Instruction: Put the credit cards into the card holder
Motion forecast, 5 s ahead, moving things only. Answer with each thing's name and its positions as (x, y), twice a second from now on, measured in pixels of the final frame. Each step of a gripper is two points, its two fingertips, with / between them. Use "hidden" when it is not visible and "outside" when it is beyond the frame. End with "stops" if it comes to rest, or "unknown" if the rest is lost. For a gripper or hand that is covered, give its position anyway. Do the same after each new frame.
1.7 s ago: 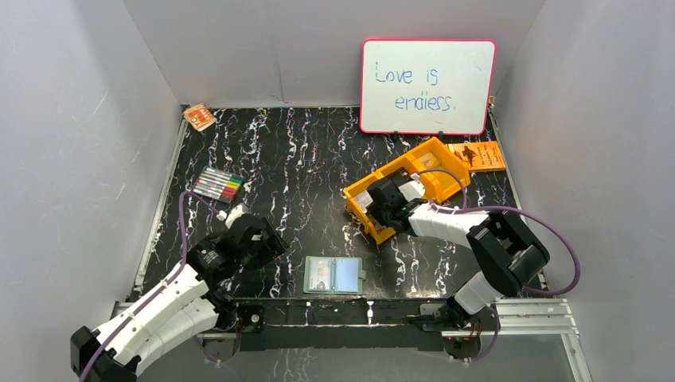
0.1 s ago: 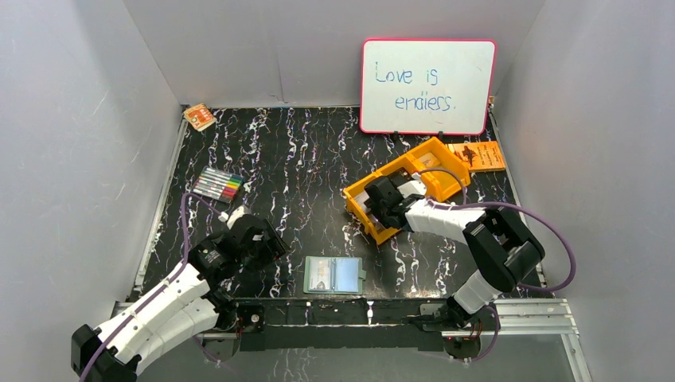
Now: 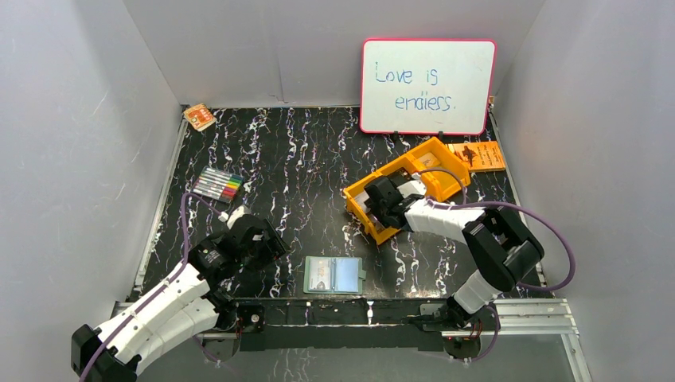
silver VIP credit card: (373, 214) (374, 214) (374, 213) (375, 211) (376, 208) (378, 201) (374, 192) (361, 193) (351, 203) (345, 207) (345, 206)
robot's left gripper: (270, 262)/(289, 248) (270, 262)/(289, 249) (271, 261)/(290, 248) (271, 261)/(290, 248) (271, 261)/(290, 247) (270, 261)/(289, 248) (267, 250)/(285, 237) (264, 249)/(282, 234) (287, 217)/(303, 206) (319, 202)/(328, 202) (323, 205)/(330, 205)
robot's right gripper: (371, 203)/(381, 214) (373, 204)/(375, 207) (374, 203)/(375, 204) (376, 203)/(377, 204) (379, 201)/(379, 201) (383, 200)/(383, 200) (385, 178)/(385, 178) (361, 199)/(361, 199) (355, 201)/(355, 201) stops

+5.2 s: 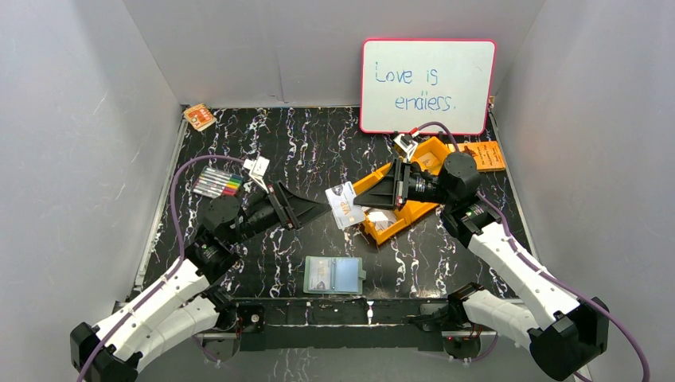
robot's left gripper: (322, 205)/(330, 205) (325, 207)/(334, 206) (316, 205)/(324, 207) (323, 207)/(332, 206) (322, 206)/(330, 206) (324, 206)/(332, 205) (324, 206)/(332, 205) (324, 207)/(332, 206) (331, 205)/(338, 204) (337, 202)/(339, 201) (340, 198)/(340, 198)

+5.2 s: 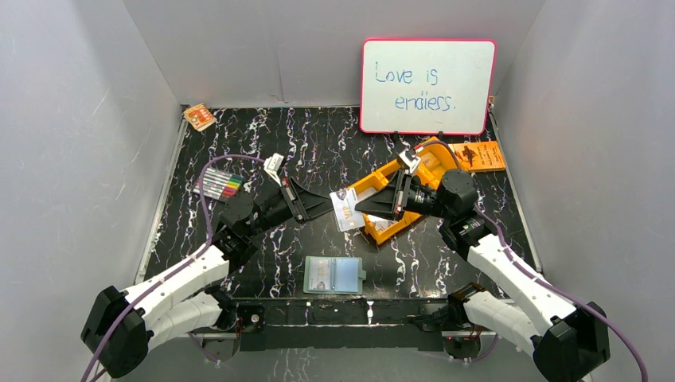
silver VIP credit card: (348, 209) (348, 211) (348, 214) (349, 216) (351, 220) (365, 244) (371, 268) (377, 275) (380, 277) (378, 277) (370, 275)
robot's left gripper: (340, 201)/(340, 201) (340, 201)/(340, 201) (340, 204)/(340, 204) (342, 208)/(343, 208) (340, 217)/(343, 213) (314, 231)/(335, 226) (325, 251)/(347, 253) (337, 261)/(354, 265) (334, 268)/(349, 274) (336, 269)/(340, 270) (336, 269)/(338, 270)
robot's right gripper: (355, 206)/(355, 206) (356, 207)/(356, 208) (357, 210)/(357, 210) (357, 214)/(357, 214) (359, 215)/(359, 215) (372, 243)/(372, 243) (376, 270)/(376, 270) (383, 272)/(383, 272) (386, 274)/(386, 274) (384, 273)/(384, 273) (377, 272)/(377, 272)

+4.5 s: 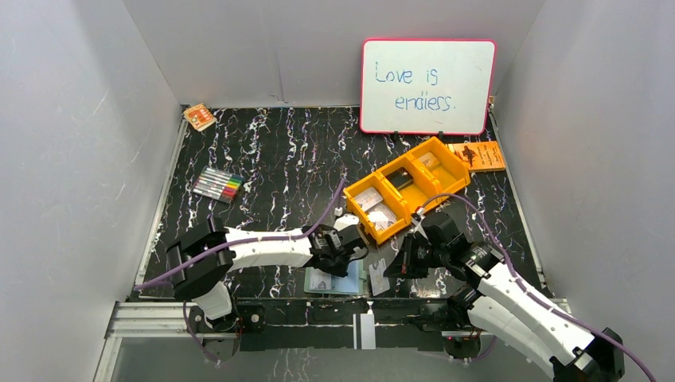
silver VIP credit card: (379, 278) (370, 275) (361, 273) (361, 269) (361, 271) (358, 278) (353, 282) (344, 282) (335, 282) (333, 273) (333, 268)
robot's left gripper: (336, 269)/(342, 271) (336, 269)/(338, 270) (336, 269)/(338, 270) (336, 269)/(338, 270) (336, 269)/(338, 270) (336, 269)/(338, 270) (335, 269)/(338, 270) (324, 263)/(343, 269) (317, 255)/(342, 260) (302, 264)/(326, 266) (288, 273)/(301, 272)
robot's right gripper: (385, 274)/(385, 274) (379, 272)/(379, 272) (371, 269)/(371, 269) (366, 268)/(366, 268) (368, 262)/(368, 262) (368, 266)/(368, 266) (361, 276)/(361, 276) (355, 277)/(355, 277) (344, 277)/(344, 277) (334, 277)/(334, 277) (338, 263)/(338, 263)

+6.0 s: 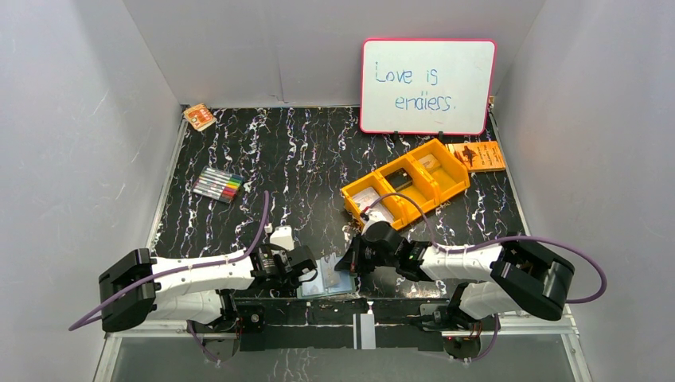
silver VIP credit card: (331, 271) (330, 271) (329, 273) (328, 274) (328, 275) (327, 276) (326, 276) (325, 276) (322, 277) stops
robot's right gripper: (336, 267)/(336, 267) (335, 267)/(335, 267) (335, 270)/(335, 270) (333, 270)/(333, 270) (333, 271)/(333, 271) (331, 272)/(331, 272) (330, 272)/(330, 272) (329, 272)/(329, 272) (324, 273)/(324, 273) (318, 273)/(318, 273) (319, 272)/(323, 272)

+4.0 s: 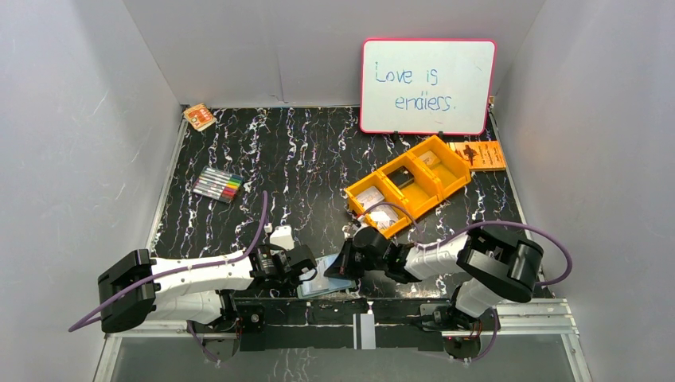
silver card with black stripe: (364, 331) (364, 331) (364, 331) (364, 331) (364, 331) (364, 331) (364, 331) (364, 331) (363, 332) (360, 328) (356, 313)
robot's left gripper: (292, 281)/(294, 280) (292, 281)/(294, 280) (292, 280)/(294, 280) (290, 280)/(295, 279) (277, 271)/(302, 266) (305, 270)/(331, 272) (323, 287)/(345, 293) (325, 288)/(347, 293) (325, 289)/(346, 294) (325, 290)/(346, 294) (317, 267)/(339, 269)
robot's right gripper: (326, 273)/(326, 273) (319, 273)/(319, 273) (319, 273)/(321, 273) (319, 262)/(330, 263) (348, 258)/(361, 256) (365, 303)/(378, 301) (371, 317)/(383, 316) (367, 318)/(375, 317) (365, 318)/(370, 318) (368, 318)/(368, 318) (358, 287)/(358, 287)

